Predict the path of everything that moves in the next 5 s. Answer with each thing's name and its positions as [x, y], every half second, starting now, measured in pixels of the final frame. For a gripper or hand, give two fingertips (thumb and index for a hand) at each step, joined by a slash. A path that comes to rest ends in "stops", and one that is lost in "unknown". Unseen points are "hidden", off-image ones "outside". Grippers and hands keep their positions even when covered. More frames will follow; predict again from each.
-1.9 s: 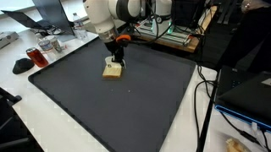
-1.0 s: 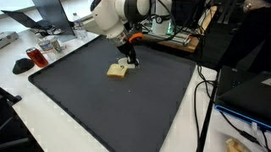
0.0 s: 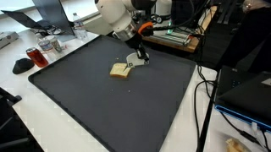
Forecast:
white plastic scraper: [137, 60] [130, 59] [122, 58] [117, 55] [112, 52] [114, 50] [124, 52] [124, 55] [120, 57] [117, 59] [114, 58]
gripper: [147, 59]/[147, 60] [143, 57]/[143, 57] [133, 61]/[133, 61] [124, 60]/[124, 61] [121, 59]/[121, 60] [123, 57]/[122, 57] [133, 59]/[133, 59] [136, 64]/[136, 65] [132, 64]/[132, 64] [127, 62]/[127, 63] [125, 59]/[125, 60]

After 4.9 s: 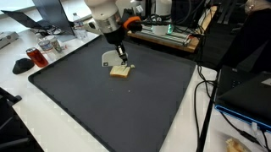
white plastic scraper: [114, 59] [113, 56] [106, 55] [99, 54] [92, 54] [94, 53] [96, 52] [99, 51] [101, 47] [104, 44] [102, 46]
gripper: [125, 60]/[125, 60] [124, 54]/[124, 54] [114, 57]/[114, 57] [108, 58]/[108, 58] [103, 54]/[103, 54] [106, 51]/[106, 51] [106, 53]/[106, 53] [108, 52]/[108, 52] [111, 48]/[111, 49] [115, 45]/[115, 45] [111, 43]/[111, 43]

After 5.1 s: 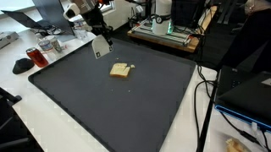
white plastic scraper: [102, 46] [101, 61] [109, 66] [114, 61] [117, 53] [118, 53] [120, 54] [124, 57] [123, 61] [121, 65] [121, 68]
gripper: [110, 44]/[111, 44] [108, 57]/[108, 57] [112, 61]/[113, 61] [117, 57]/[118, 56] [123, 48]/[124, 48] [124, 48]/[125, 48] [127, 49]/[127, 50] [133, 52]/[133, 53] [130, 56]/[130, 56] [127, 60]/[128, 60] [127, 62]/[128, 62]

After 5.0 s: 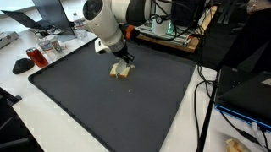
white plastic scraper: [121, 68] [121, 68] [121, 69] [121, 70] [122, 70] [121, 70] [121, 71] [119, 72] [119, 73] [120, 71] [123, 69]

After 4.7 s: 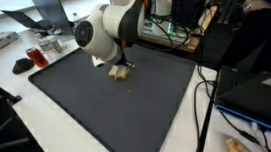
white plastic scraper: [121, 71] [124, 68] [126, 65] [129, 62] [129, 62] [129, 63] [128, 63] [126, 65] [122, 69] [119, 71] [116, 74]
slice of bread: [119, 72] [122, 69] [124, 66] stops
person's hand: outside outside outside [238, 0]/[233, 2] [237, 1]/[231, 5] [236, 2]/[229, 7] [236, 3]/[227, 9] [237, 2]/[228, 9] [239, 1]/[232, 7] [241, 0]/[235, 4] outside
gripper: [127, 65]/[127, 65] [130, 59]/[131, 59] [133, 56]/[133, 56] [133, 56]/[134, 57] [133, 56]/[134, 57] [134, 57]/[134, 57] [133, 57]/[134, 58] [131, 59]/[131, 59] [127, 63]/[128, 63] [126, 65]/[126, 65] [122, 68]/[123, 69]

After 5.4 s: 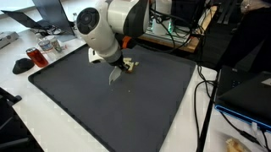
white plastic scraper: [115, 75] [118, 66] [120, 57] [126, 52] [134, 49] [138, 49] [134, 52] [127, 59] [118, 63] [108, 65] [102, 60]
gripper: [122, 69]/[123, 69] [125, 58]/[125, 58] [129, 53]/[129, 53] [134, 50]/[134, 51] [142, 48]/[142, 49] [145, 48]/[145, 49] [142, 49]/[142, 50] [135, 55]/[136, 56] [125, 61]/[126, 61] [117, 59]/[117, 60] [112, 55]/[112, 55]

